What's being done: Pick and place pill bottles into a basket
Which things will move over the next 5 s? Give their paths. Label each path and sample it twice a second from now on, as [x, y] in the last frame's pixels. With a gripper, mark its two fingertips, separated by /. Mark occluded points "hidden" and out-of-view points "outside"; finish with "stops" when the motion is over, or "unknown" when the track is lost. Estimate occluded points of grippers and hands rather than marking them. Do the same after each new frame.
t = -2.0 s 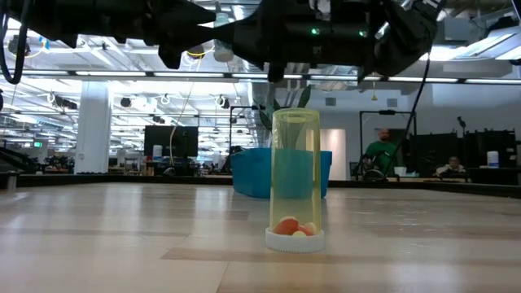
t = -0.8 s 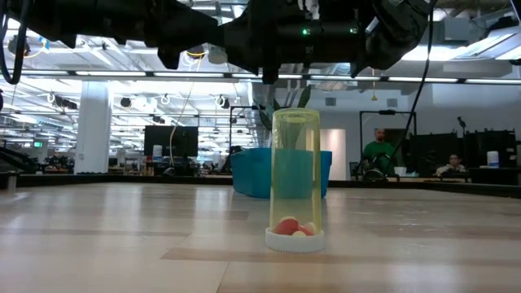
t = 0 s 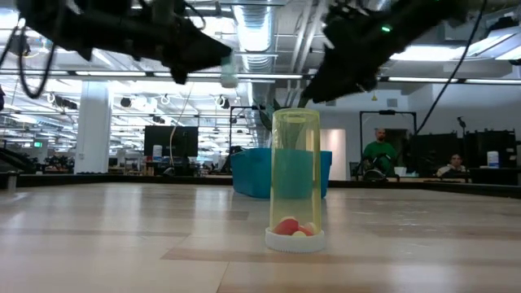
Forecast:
pale green pill bottle: [230, 68] [290, 97] [301, 123] [298, 135] [297, 136] hidden hidden hidden hidden hidden hidden
robot's left gripper: [229, 57]/[230, 52] [296, 86]/[298, 83] [304, 119]/[307, 116] [301, 129]/[305, 126] [299, 134]/[303, 132] [303, 136]/[307, 134] [302, 139]/[306, 137] [299, 144]/[305, 141] [300, 119]/[306, 116] [234, 7]/outside [151, 13]/[149, 4]
robot's right gripper: [302, 95]/[312, 99] [360, 110]/[372, 116] [400, 119]/[409, 128] [397, 114]/[407, 121] [394, 110]/[405, 117] [393, 106]/[404, 114] [393, 106]/[404, 114] [393, 106]/[404, 114] [393, 106]/[404, 114] [384, 95]/[384, 109] [380, 79]/[366, 100]

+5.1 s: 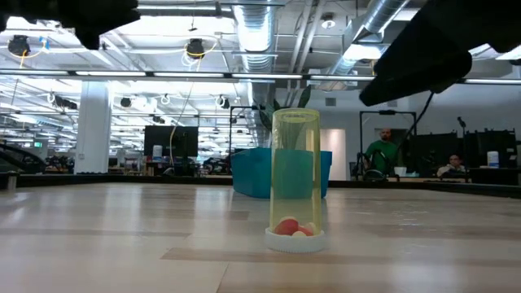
yellow pill bottle: [296, 181] [296, 181] [296, 181] [295, 174] [295, 166] [290, 141] [275, 79] [285, 129] [291, 141] hidden hidden
blue plastic basket: [281, 173] [281, 173] [281, 173] [281, 173] [281, 173] [281, 173] [281, 173] [281, 173] [282, 173] [288, 173] [294, 173]
robot's left gripper: [143, 14]/[142, 5] [121, 19]/[116, 10] [100, 34]/[89, 26] [98, 42]/[87, 34] stops
robot's right gripper: [374, 78]/[360, 101] [369, 128]/[350, 152] [359, 120]/[342, 149] [335, 115]/[324, 148] [275, 162]/[279, 174] [274, 128]/[274, 134] [263, 64]/[266, 67] [280, 126]/[283, 127] [285, 139]/[288, 141] [281, 156]/[284, 158] [280, 159]/[284, 160]

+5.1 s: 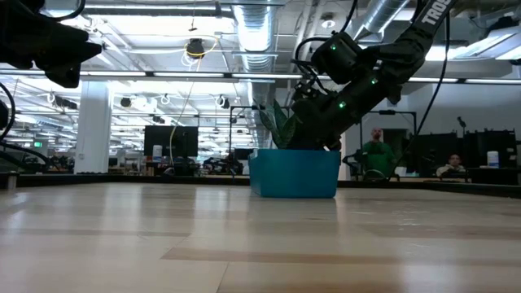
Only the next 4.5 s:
robot's left gripper: [98, 46]/[88, 37] [98, 46]/[87, 37] [94, 38]/[80, 30] [97, 36]/[85, 27] [100, 42]/[90, 33] [96, 16]/[80, 6] [112, 48]/[98, 39] [120, 57]/[108, 50] [123, 59]/[111, 53] [123, 60]/[111, 53]
robot's right gripper: [279, 159]/[285, 160] [278, 95]/[282, 101] [368, 17]/[358, 34] [429, 2]/[407, 21] [446, 27]/[424, 42] [435, 43]/[418, 55] [435, 43]/[418, 55] [435, 54]/[418, 64] [432, 66]/[417, 78] [432, 65]/[417, 78]

